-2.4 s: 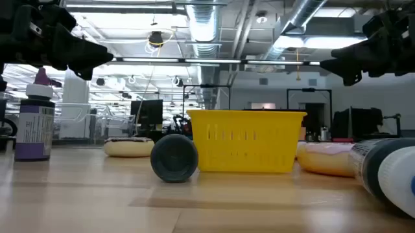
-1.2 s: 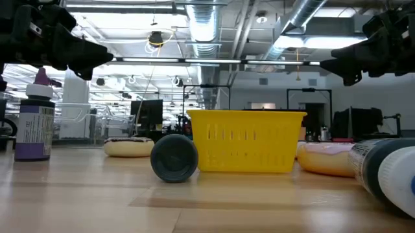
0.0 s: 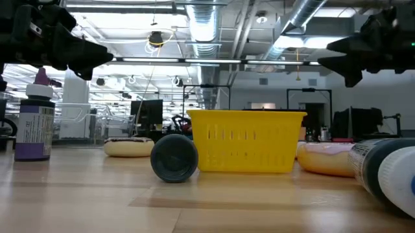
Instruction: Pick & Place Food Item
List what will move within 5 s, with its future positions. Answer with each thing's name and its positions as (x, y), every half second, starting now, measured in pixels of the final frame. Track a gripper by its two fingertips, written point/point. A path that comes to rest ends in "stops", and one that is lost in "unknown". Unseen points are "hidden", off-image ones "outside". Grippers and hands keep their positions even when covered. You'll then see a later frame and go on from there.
robot's left gripper: (113, 57)/(107, 52) (111, 22)/(105, 14) outside outside outside outside outside outside outside stops
robot's right gripper: (324, 48)/(317, 62) (332, 30)/(320, 48) (339, 21)/(327, 36) outside outside (308, 37)/(308, 38) (377, 105)/(380, 98) (379, 140)/(377, 127) (361, 148)/(358, 132) (346, 150)/(349, 136) (341, 152)/(347, 139)

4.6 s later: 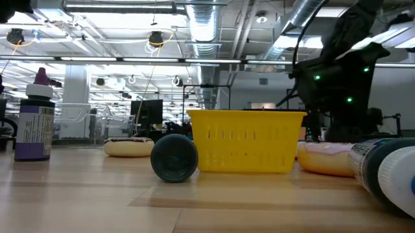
red and white flat food packet: hidden hidden hidden hidden hidden (344, 136) (338, 129) (329, 118) (320, 107) hidden hidden
robot's right gripper: (343, 151)/(347, 137) (342, 155)/(348, 142) (343, 155)/(350, 141) (343, 153)/(349, 144) (342, 154)/(342, 153) (348, 140)/(348, 140) (333, 98)/(333, 98) (335, 86)/(335, 86) (317, 58)/(317, 58) (301, 53)/(301, 53) (325, 82)/(325, 81)

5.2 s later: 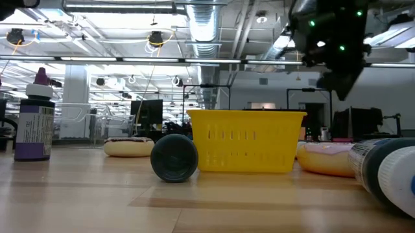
robot's right gripper: (342, 100)/(344, 97) (349, 126)/(364, 116) (344, 137)/(367, 135) (354, 147)/(370, 138) (356, 154)/(364, 139) (348, 151)/(356, 137) (342, 152)/(347, 142) (333, 151)/(338, 142) (332, 150)/(334, 146) (337, 146)/(337, 146) (343, 115)/(343, 115)

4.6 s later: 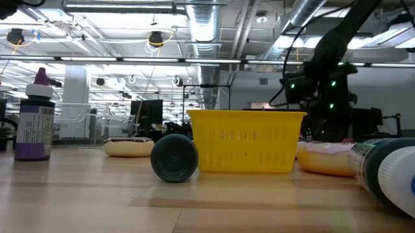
robot's right gripper: (340, 140)/(340, 140) (340, 114)/(340, 114) (325, 119)/(333, 117) (316, 134)/(326, 133) (316, 147)/(322, 147) (331, 142)/(337, 141) (340, 136)/(346, 135) (342, 152)/(346, 151) (346, 152)/(346, 151) (360, 156)/(360, 156) (379, 157)/(379, 157)

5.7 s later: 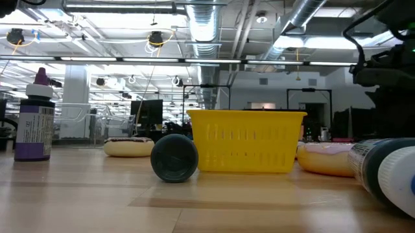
robot's right gripper: (382, 143)/(399, 145) (398, 150)/(400, 148) (399, 160)/(399, 157) (396, 159)/(396, 157) (386, 150)/(386, 150) (363, 103)/(363, 103) (362, 87)/(362, 87) (360, 125)/(370, 123) (366, 145)/(375, 142) (367, 156)/(373, 155) (364, 156)/(365, 155)

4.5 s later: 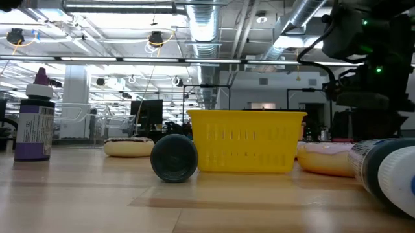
red and white flat food packet: hidden hidden (353, 145) hidden hidden hidden hidden hidden hidden hidden (330, 120)
robot's right gripper: (367, 156)/(373, 155) (364, 156)/(365, 155) (357, 134)/(357, 134) (343, 89)/(343, 89) (356, 88)/(357, 87) (390, 131)/outside (395, 144)/outside (410, 168)/outside (400, 165)/outside (404, 162)/(405, 162) (370, 108)/(370, 108)

